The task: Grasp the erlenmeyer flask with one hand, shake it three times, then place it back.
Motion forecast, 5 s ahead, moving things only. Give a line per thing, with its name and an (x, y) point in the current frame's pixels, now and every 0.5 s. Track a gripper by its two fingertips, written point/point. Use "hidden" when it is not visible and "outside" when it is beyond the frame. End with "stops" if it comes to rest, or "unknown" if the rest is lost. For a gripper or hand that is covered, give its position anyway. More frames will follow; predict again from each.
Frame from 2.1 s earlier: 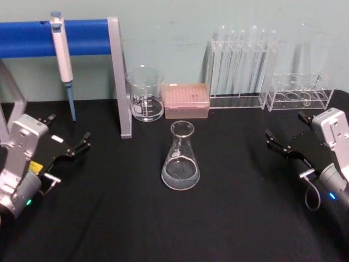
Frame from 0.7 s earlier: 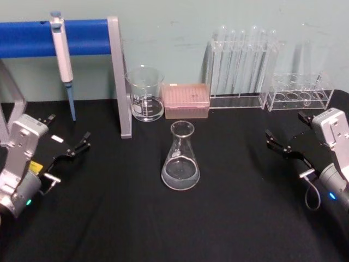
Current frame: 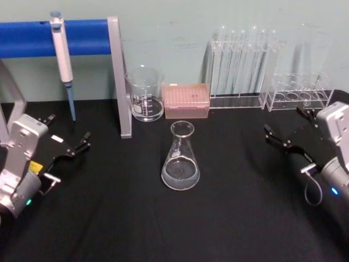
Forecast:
robot's right gripper: (270, 128)/(301, 110) (262, 111)/(293, 94) (245, 123)/(274, 104) (227, 143)/(252, 122) (211, 150)/(234, 128) (191, 153)/(212, 129) (174, 149)/(194, 125) (167, 146)/(187, 123) (164, 147)/(185, 124) (164, 147)/(185, 124) (165, 145)/(182, 126)

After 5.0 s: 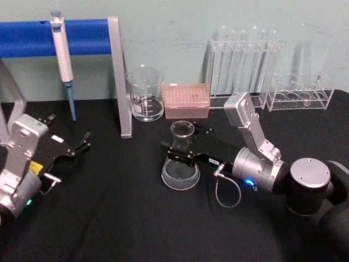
glass erlenmeyer flask: (181, 158) (182, 158) (182, 158) (188, 132) (195, 106) (196, 106) (198, 106) (196, 110) (181, 131) (165, 153) (157, 167)
robot's right gripper: (165, 145)/(182, 126) (169, 141)/(179, 130) (170, 141)/(179, 131) (173, 116)/(184, 106) (183, 84)/(194, 74) (187, 81)/(199, 70) (188, 82)/(200, 72) (188, 84)/(199, 74) (172, 97)/(183, 85) (149, 128)/(158, 114) (139, 153)/(146, 135)

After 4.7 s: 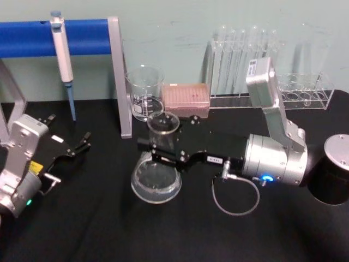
glass erlenmeyer flask: (159, 162) (155, 171) (173, 150) (195, 122) (216, 99) (225, 97) (211, 104) (193, 124) (176, 144) (173, 146) (174, 143)
robot's right gripper: (143, 140)/(151, 124) (138, 156)/(145, 138) (147, 126)/(156, 111) (180, 87)/(192, 77) (209, 75)/(223, 67) (219, 72)/(233, 65) (200, 80)/(213, 71) (169, 104)/(179, 90) (160, 126)/(166, 110) (157, 146)/(160, 128) (158, 155)/(160, 136)

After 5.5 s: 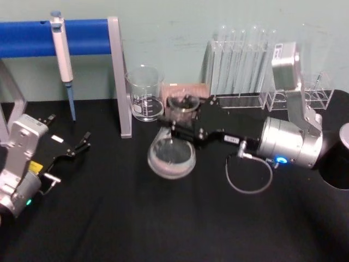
glass erlenmeyer flask: (175, 140) (197, 111) (218, 96) (231, 95) (232, 96) (222, 100) (204, 110) (193, 122) (190, 136) (188, 152) (187, 162)
robot's right gripper: (162, 118)/(170, 103) (187, 82)/(199, 71) (209, 72)/(222, 64) (225, 71)/(239, 64) (226, 72)/(241, 65) (215, 75)/(229, 68) (193, 88)/(205, 78) (181, 100)/(192, 89) (179, 117)/(189, 107) (176, 133)/(186, 122) (173, 144)/(183, 133)

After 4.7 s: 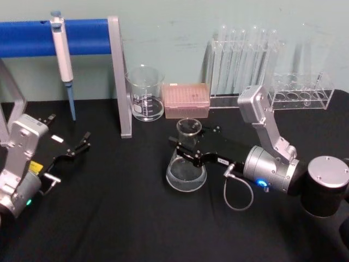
glass erlenmeyer flask: (187, 158) (187, 163) (187, 166) stops
robot's right gripper: (174, 140)/(184, 129) (173, 146)/(183, 135) (173, 148)/(182, 137) (173, 150)/(182, 139) (173, 151)/(182, 140) (172, 152)/(184, 138) (168, 158)/(188, 133) (172, 157)/(192, 133) (191, 163)/(209, 136) (212, 137)/(234, 111) (234, 96)/(265, 83)

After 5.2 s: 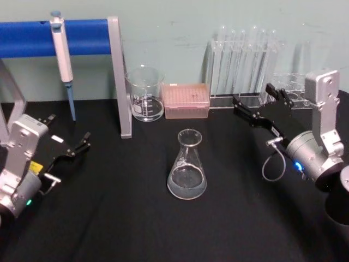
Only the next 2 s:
robot's right gripper: (238, 100)/(270, 89) (240, 121)/(271, 112) (238, 133)/(268, 122) (238, 139)/(267, 128) (238, 138)/(267, 127)

